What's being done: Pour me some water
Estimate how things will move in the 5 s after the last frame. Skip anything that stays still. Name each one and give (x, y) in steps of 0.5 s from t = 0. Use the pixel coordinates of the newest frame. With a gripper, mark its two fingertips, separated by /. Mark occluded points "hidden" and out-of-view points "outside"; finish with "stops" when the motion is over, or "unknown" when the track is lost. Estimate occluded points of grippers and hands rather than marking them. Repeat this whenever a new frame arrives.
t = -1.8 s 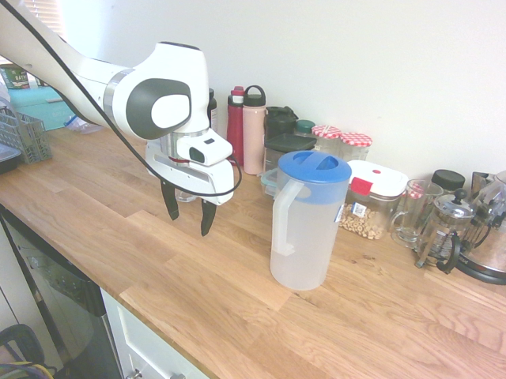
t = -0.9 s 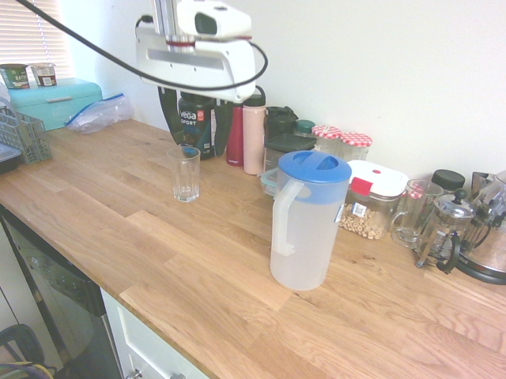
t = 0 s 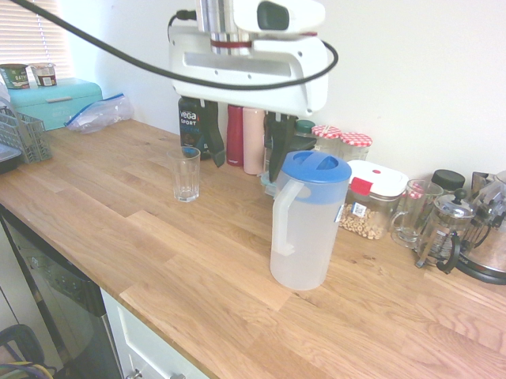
translucent pitcher with blue lid: (308, 220) (308, 220) (308, 220) (310, 221) (311, 221) (312, 220) (308, 207) (228, 148) (197, 147) (197, 152) (196, 158)
gripper: (270, 175)/(223, 161) (291, 208)/(246, 190) (299, 213)/(258, 195) (308, 214)/(271, 197) (301, 216)/(279, 206) (292, 213)/(285, 210) (283, 192)/(279, 191) (213, 133)/(209, 133) (189, 119)/(185, 120) (180, 116)/(176, 117) (185, 122)/(182, 123)

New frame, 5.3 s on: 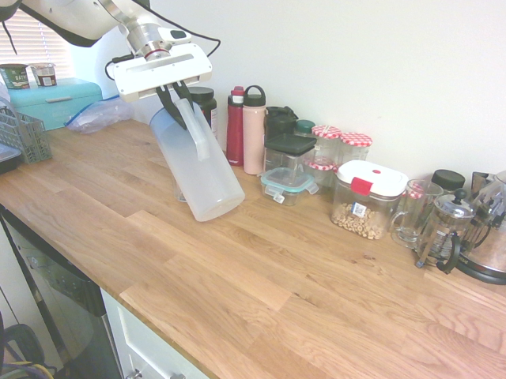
translucent pitcher with blue lid: (196, 162) (203, 166) (210, 171) (214, 172) (213, 168) (213, 163) (226, 170) (267, 195) (312, 221) (315, 223) (318, 225)
gripper: (188, 117)/(184, 119) (195, 122)/(191, 123) (201, 130)/(198, 131) (204, 130)/(201, 131) (194, 85)/(190, 86) (203, 118)/(199, 117) (208, 154)/(204, 153) (245, 169)/(242, 167) (279, 200)/(276, 198) (286, 201)/(283, 199) (282, 201)/(280, 198)

